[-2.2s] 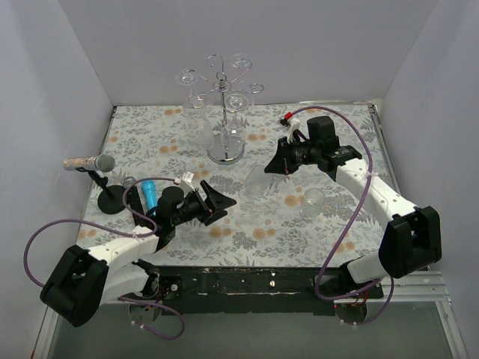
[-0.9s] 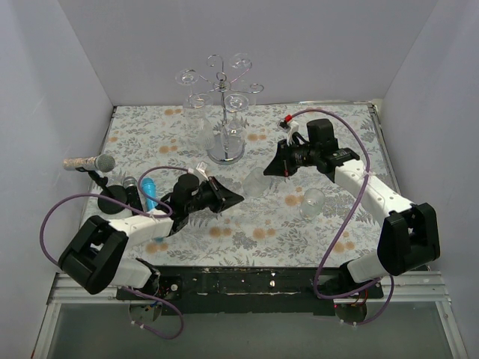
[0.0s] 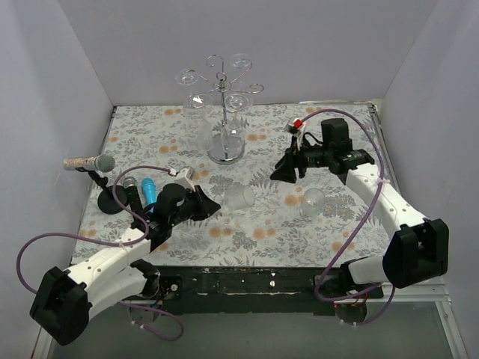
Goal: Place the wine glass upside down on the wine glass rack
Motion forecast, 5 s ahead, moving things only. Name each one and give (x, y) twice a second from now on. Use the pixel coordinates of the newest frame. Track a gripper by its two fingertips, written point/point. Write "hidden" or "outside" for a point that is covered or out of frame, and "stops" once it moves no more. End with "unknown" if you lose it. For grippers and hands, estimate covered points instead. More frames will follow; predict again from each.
clear ribbed wine glass: (235, 198) (224, 189) (228, 189) (246, 190) (258, 189) (263, 183) (266, 186) (267, 182) (267, 173) (277, 132) (286, 95)
robot's left gripper: (219, 206)/(220, 206) (208, 190)/(209, 190) (209, 175)/(210, 176) (231, 172)/(232, 173) (248, 177)/(249, 178) (254, 175)/(254, 176) (260, 176)/(260, 177) (260, 175)/(261, 178) (254, 169)/(264, 188) (231, 161)/(260, 182) (196, 168)/(224, 177)
robot's right gripper: (270, 176)/(275, 167) (293, 164)/(299, 154) (294, 163)/(298, 151) (286, 157)/(289, 149) (276, 153)/(279, 156) (269, 166)/(272, 170) (266, 171)/(268, 174) (267, 173)/(267, 173) (272, 166)/(272, 166) (292, 127)/(292, 127) (294, 87)/(294, 87)

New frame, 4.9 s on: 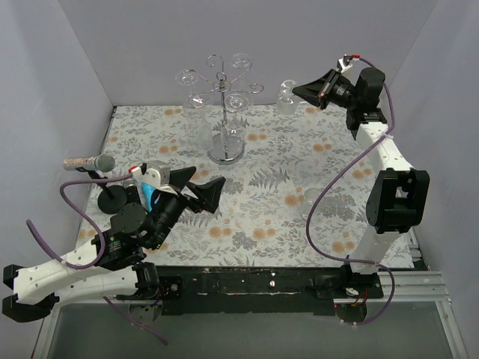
clear ribbed wine glass: (287, 98) (279, 88) (265, 89) (263, 91) (258, 93) (254, 95) (251, 95) (249, 95) (245, 97) (247, 98) (250, 101)
robot's right gripper: (294, 90)/(294, 90) (289, 78)/(289, 78) (272, 76)/(272, 76) (269, 78)/(269, 78) (264, 80)/(264, 80) (260, 81)/(260, 81) (254, 81)/(254, 81) (253, 81)/(253, 81) (248, 84)/(248, 84) (250, 86)/(250, 86) (253, 88)/(253, 88)

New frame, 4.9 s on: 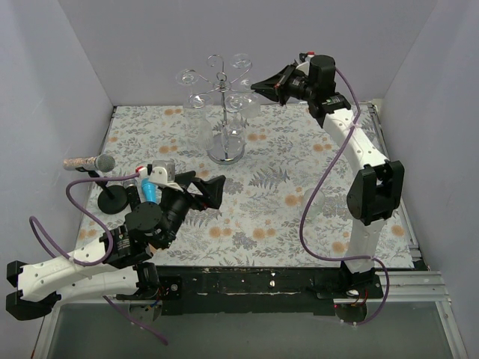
clear ribbed wine glass: (249, 101) (253, 101) (259, 100) (260, 97) (260, 95) (259, 94) (259, 95) stops
robot's left gripper: (195, 171)/(224, 175) (195, 172)/(224, 176) (195, 173)/(224, 176) (196, 173)/(225, 177) (199, 174)/(228, 178) (200, 174)/(228, 178) (199, 175)/(228, 178) (200, 175)/(228, 178) (199, 175)/(228, 178) (197, 174)/(225, 178) (182, 162)/(211, 164)
robot's right gripper: (253, 87)/(253, 87) (259, 87)/(259, 87) (264, 86)/(264, 86) (268, 82)/(268, 82) (266, 80)/(266, 80) (265, 79)/(265, 79) (266, 77)/(266, 78) (266, 74)/(267, 79) (269, 72)/(271, 79) (281, 68)/(284, 75) (298, 88)/(304, 89)

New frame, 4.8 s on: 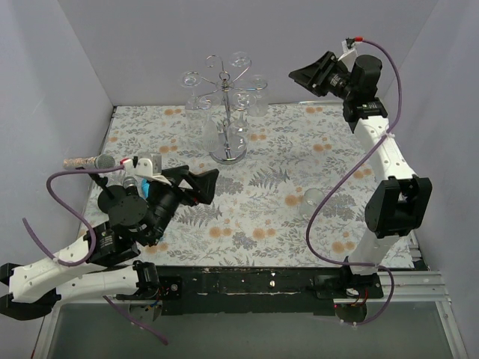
robot's left gripper: (189, 166)/(218, 169) (179, 145)/(212, 145) (187, 110)/(222, 104) (204, 95)/(232, 82) (212, 79)/(241, 70) (220, 73)/(237, 59) (225, 76)/(237, 62) (223, 73)/(233, 59) (221, 72)/(236, 61) (213, 67)/(234, 60) (203, 65)/(226, 61)
robot's right gripper: (291, 74)/(297, 79) (314, 109)/(324, 102) (313, 138)/(327, 121) (308, 156)/(320, 139) stops

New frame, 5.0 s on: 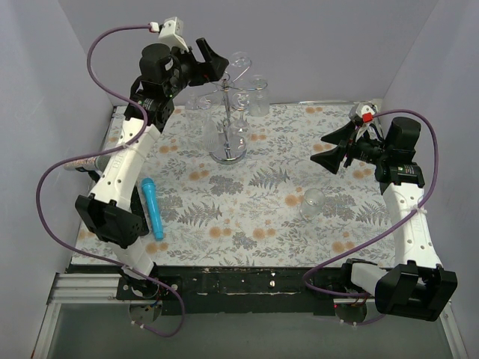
robot's left gripper: (203, 65)/(226, 61) (195, 64)/(220, 63) (191, 67)/(216, 67) (186, 66)/(210, 67) (184, 66)/(207, 68) (183, 63)/(205, 64) (186, 54)/(207, 56) (186, 49)/(206, 53) (204, 59)/(214, 63) (213, 65)/(222, 68) (221, 61)/(232, 66)

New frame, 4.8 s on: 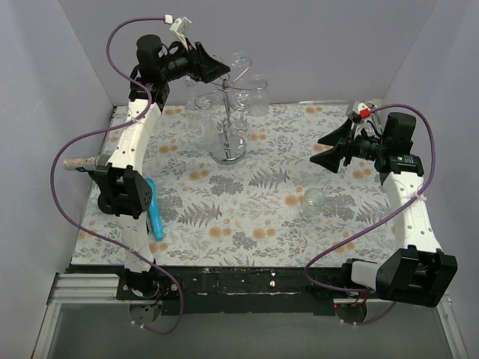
robot's left gripper: (219, 63)/(229, 68) (222, 65)/(232, 70) (223, 71)/(230, 74) (226, 72)/(231, 74) stops

